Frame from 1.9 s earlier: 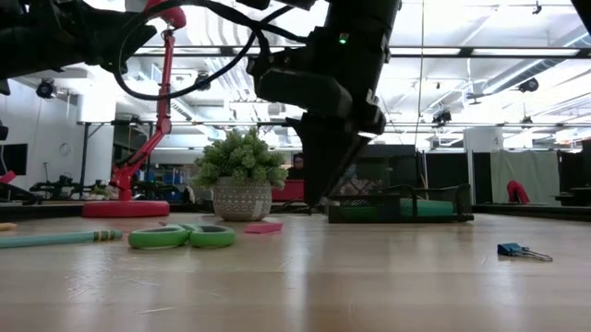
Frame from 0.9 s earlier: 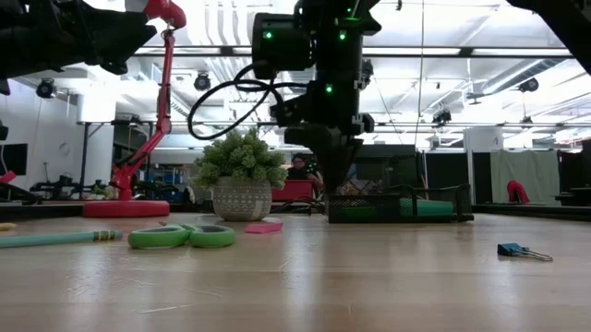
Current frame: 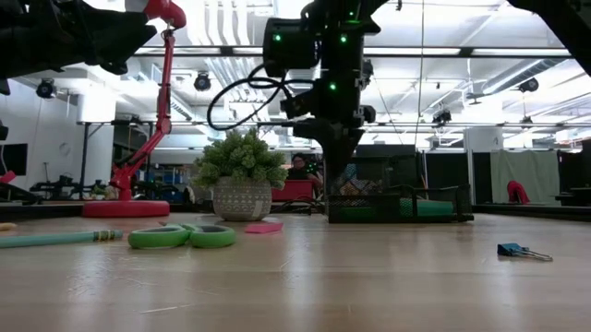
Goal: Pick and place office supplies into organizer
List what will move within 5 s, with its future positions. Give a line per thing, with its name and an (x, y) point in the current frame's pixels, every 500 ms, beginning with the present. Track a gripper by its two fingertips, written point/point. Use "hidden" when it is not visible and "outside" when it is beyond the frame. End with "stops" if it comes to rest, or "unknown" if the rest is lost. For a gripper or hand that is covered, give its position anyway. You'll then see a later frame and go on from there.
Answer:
small binder clip: (335, 184) (347, 193) hidden hidden hidden hidden hidden hidden hidden hidden hidden
blue binder clip: (520, 252) (520, 252) (520, 252) (520, 252) (520, 252) (520, 252) (520, 252) (520, 252) (512, 250) (489, 247) (466, 243)
robot's right gripper: (335, 176)/(337, 174) (347, 193)/(349, 191) (344, 194)/(348, 190) (318, 153)/(323, 153) (387, 115)/(397, 121) (486, 177)/(510, 174) (492, 226)/(520, 219) (497, 261)/(524, 253) (505, 261)/(515, 258) (503, 257)/(508, 254) (471, 246)/(476, 244)

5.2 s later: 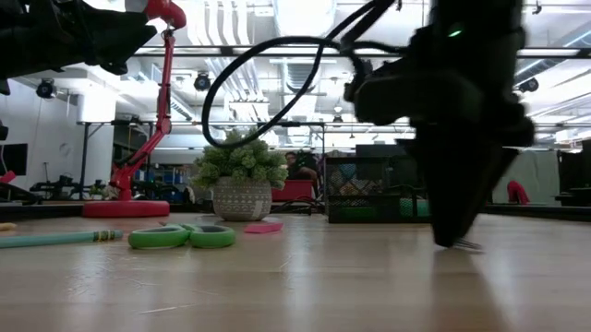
blue binder clip: (457, 242) (392, 187) (355, 172) (345, 180) hidden hidden hidden hidden hidden hidden hidden
robot's right gripper: (445, 241)/(450, 239) (384, 187)/(388, 187) (345, 165)/(349, 165) (343, 178)/(346, 177) (342, 189)/(345, 188) (339, 190)/(347, 187) (295, 152)/(300, 152) (279, 135)/(270, 131) (264, 180)/(246, 167) (262, 206)/(243, 192) (273, 215)/(251, 201)

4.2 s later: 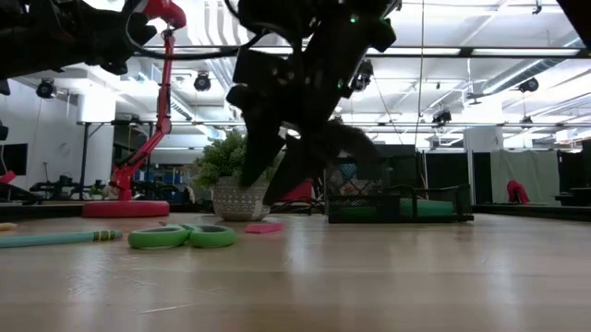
pink eraser: (264, 228) (264, 228) (264, 228) (264, 228) (264, 228) (264, 228) (264, 227) (264, 225) (270, 213) (280, 195) (291, 178)
robot's right gripper: (265, 200)/(246, 186) (274, 213)/(253, 200) (275, 217)/(252, 203) (276, 234)/(252, 220) (281, 232)/(261, 224) (281, 232)/(269, 228) (279, 232)/(270, 229) (277, 231)/(274, 230) (276, 233)/(258, 226) (263, 234)/(261, 233) (287, 193)/(286, 192)

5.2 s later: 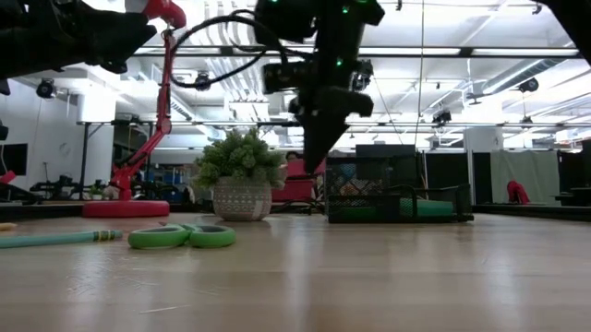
pink eraser: (306, 168) (340, 186) (347, 187) (352, 188) (353, 188) (359, 186) (366, 185) (366, 186) (367, 199) (368, 212) (368, 212)
robot's right gripper: (308, 170)/(308, 170) (345, 188)/(345, 188) (353, 190)/(353, 189) (357, 192)/(355, 187) (356, 193)/(355, 185) (359, 189)/(359, 181) (372, 188)/(371, 180) (368, 189)/(366, 180) (374, 190)/(368, 183) (372, 174)/(371, 168) (407, 135)/(416, 132)

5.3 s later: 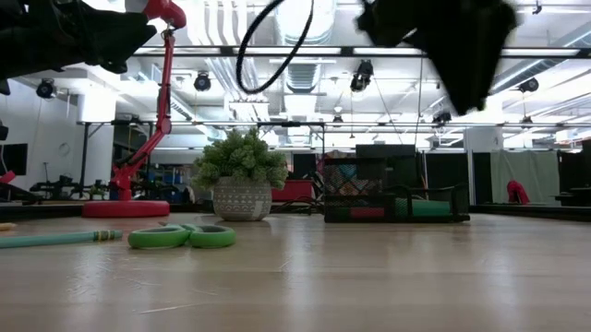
light pink sticky note pad: hidden hidden hidden hidden hidden hidden hidden hidden (524, 154) (443, 150) (423, 152)
robot's right gripper: (462, 116)/(477, 111) outside outside outside outside outside outside outside (547, 114)/(547, 114) (444, 126)/(444, 126) (423, 126)/(423, 126)

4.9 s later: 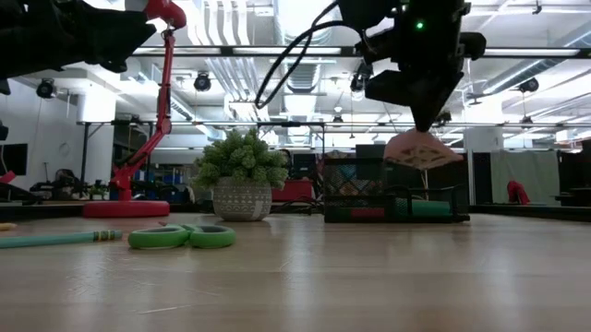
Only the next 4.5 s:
light pink sticky note pad: (422, 150) (428, 161) (433, 177) (428, 176) (423, 178) (422, 186) (422, 198) stops
robot's right gripper: (422, 129)/(422, 129) (422, 143)/(422, 143) (429, 164)/(429, 164) (418, 157)/(418, 157) (421, 161)/(421, 161) (422, 168)/(424, 167) (415, 172)/(431, 164) (379, 134)/(394, 127) (363, 114)/(367, 112) outside

